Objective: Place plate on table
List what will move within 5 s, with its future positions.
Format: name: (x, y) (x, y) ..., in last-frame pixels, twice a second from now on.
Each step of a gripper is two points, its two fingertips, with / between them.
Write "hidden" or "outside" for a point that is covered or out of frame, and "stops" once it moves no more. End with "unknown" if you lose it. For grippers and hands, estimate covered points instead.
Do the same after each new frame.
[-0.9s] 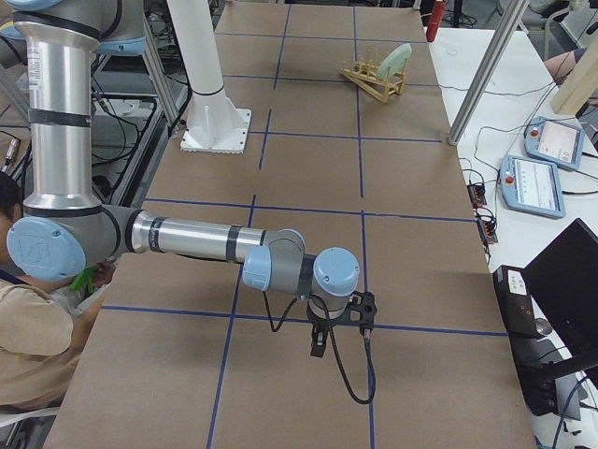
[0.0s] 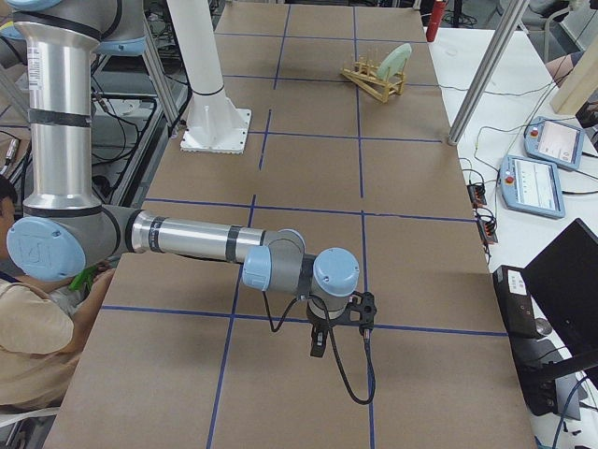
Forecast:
pale green plate: (393, 62) (393, 62) (393, 62) (393, 62) (394, 62) (395, 62) (381, 63) (365, 64) (349, 74) (331, 89) (314, 103)
right gripper: outside outside outside (399, 42)/(415, 34) (403, 45)/(413, 40) (407, 48)/(411, 46) (394, 52)/(398, 50) (378, 56)/(382, 54) (364, 69)/(368, 67) (350, 87)/(354, 84) (336, 104)/(340, 101)

